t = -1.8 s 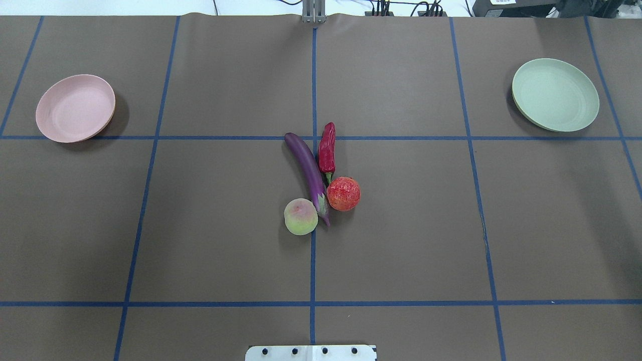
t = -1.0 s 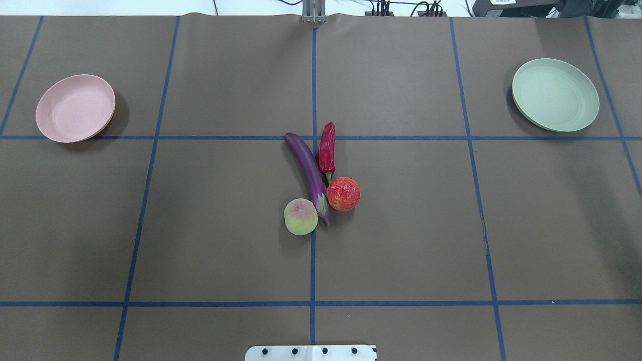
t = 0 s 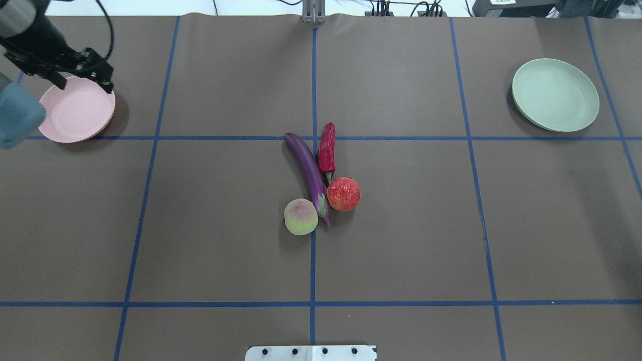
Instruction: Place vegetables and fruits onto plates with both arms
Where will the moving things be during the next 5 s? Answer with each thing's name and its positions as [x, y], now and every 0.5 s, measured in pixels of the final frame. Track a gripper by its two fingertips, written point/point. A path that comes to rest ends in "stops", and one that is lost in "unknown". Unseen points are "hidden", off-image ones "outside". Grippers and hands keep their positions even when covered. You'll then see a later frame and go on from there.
purple eggplant: [309, 176] [309, 176] [309, 176] [309, 177] [310, 177] [308, 172] [303, 156] [240, 83] [161, 47] [101, 45] [73, 59]
robot's left gripper: [73, 87]/[117, 91] [197, 119]/[238, 111] [262, 133]/[297, 120] [282, 149]/[315, 136] [285, 155]/[311, 145] [288, 151]/[302, 145] [265, 106]/[279, 99] [212, 49]/[226, 41] [136, 22]/[151, 17] [84, 18]/[101, 16] [61, 37]/[79, 39]
robot's right gripper: outside outside outside outside outside outside outside outside [534, 94]/[571, 94] [424, 105]/[464, 108] [371, 131]/[412, 135]

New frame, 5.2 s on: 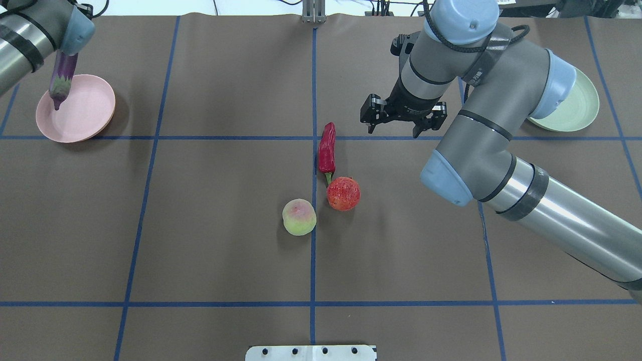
purple eggplant: [65, 66] [72, 114] [77, 117] stops
red pomegranate: [343, 194] [343, 194] [343, 194] [343, 194] [343, 194] [343, 190] [355, 162] [398, 109] [476, 56] [520, 36] [534, 39]
robot's left gripper: [61, 55]/[78, 58] [69, 91]/[86, 94] [38, 77]/[78, 87] [11, 41]/[55, 53] [7, 34]/[51, 46] [14, 31]/[58, 42] [65, 31]/[107, 37] [191, 68]/[230, 66] [274, 107]/[313, 103] [295, 133]/[331, 132] [301, 145]/[337, 145]
robot's right gripper: [364, 136]/[405, 140] [349, 148]/[390, 153] [331, 152]/[372, 157] [325, 171]/[364, 174] [325, 183]/[362, 185] [325, 190]/[357, 191] [338, 158]/[371, 162] [380, 104]/[415, 109] [461, 50]/[497, 47] [502, 32]/[536, 26] [520, 37]/[552, 30]

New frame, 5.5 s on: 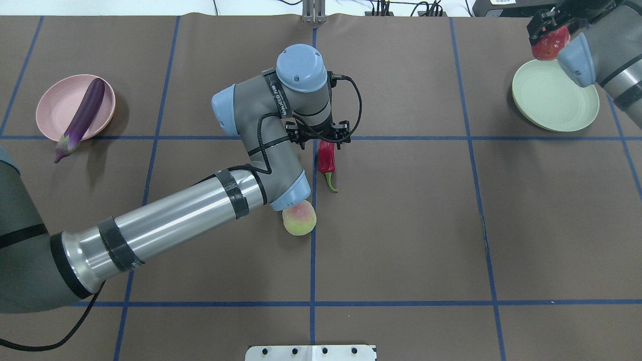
red chili pepper: [327, 152] [328, 148] [321, 133] [297, 93] [272, 53] [188, 4] [71, 1] [34, 33] [52, 82] [61, 101] [56, 105]
red pomegranate: [550, 42] [558, 45] [562, 54] [555, 77] [549, 100] [546, 99] [546, 99] hidden hidden hidden hidden
robot's left gripper: [305, 146]/[338, 146] [317, 149]/[336, 149] [320, 127]/[332, 127] [298, 83]/[310, 82] [266, 47]/[279, 46] outside outside [20, 30]/[35, 33] [50, 80]/[64, 82] [53, 97]/[66, 99] [47, 100]/[62, 103]
robot's right gripper: [531, 43]/[563, 36] [541, 46]/[572, 38] [547, 53]/[577, 45] [542, 81]/[571, 72] [531, 100]/[561, 89] [518, 83]/[553, 74] [489, 74]/[526, 74] [427, 102]/[468, 109] [377, 132]/[420, 142] [345, 153]/[392, 163] [324, 184]/[370, 190]

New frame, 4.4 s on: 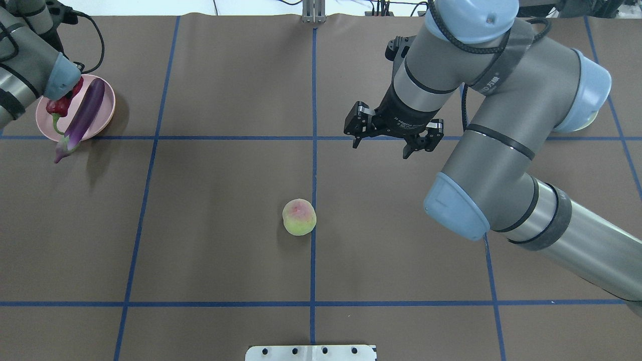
green-pink peach: [299, 217] [299, 217] [299, 217] [299, 217] [299, 217] [299, 217] [299, 217] [298, 217] [309, 195] [326, 161] [420, 111]
robot's left gripper: [56, 95]/[69, 97] [49, 100]/[62, 103] [29, 88]/[66, 96] [15, 75]/[57, 82] [13, 73]/[55, 80] [13, 73]/[55, 80] [7, 65]/[50, 73] outside/[17, 40] outside outside outside
robot's right gripper: [353, 147]/[399, 157] [329, 174]/[375, 181] [308, 206]/[354, 209] [281, 212]/[323, 213] [275, 211]/[315, 211] [277, 212]/[316, 212] [281, 218]/[319, 217] [281, 220]/[317, 219] [284, 211]/[315, 211] [307, 161]/[342, 164] [388, 109]/[423, 108]

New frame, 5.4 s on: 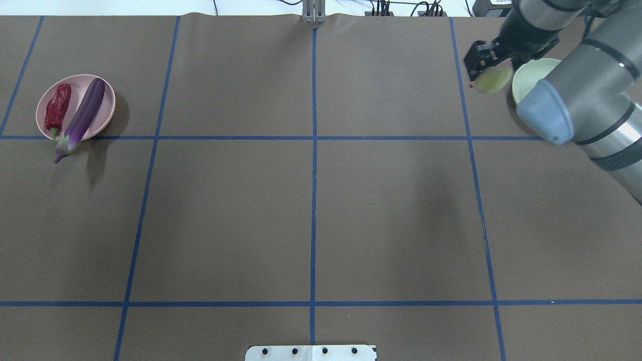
green-pink peach: [492, 74] [569, 51] [577, 55] [581, 70] [584, 84] [576, 87] [569, 87] stops
robot's right gripper: [467, 79]/[501, 73] [550, 59]/[581, 47] [563, 64]/[590, 51] [569, 76]/[595, 64] [567, 83]/[595, 71] [566, 81]/[597, 68] [583, 68]/[615, 58] [626, 92]/outside outside outside outside

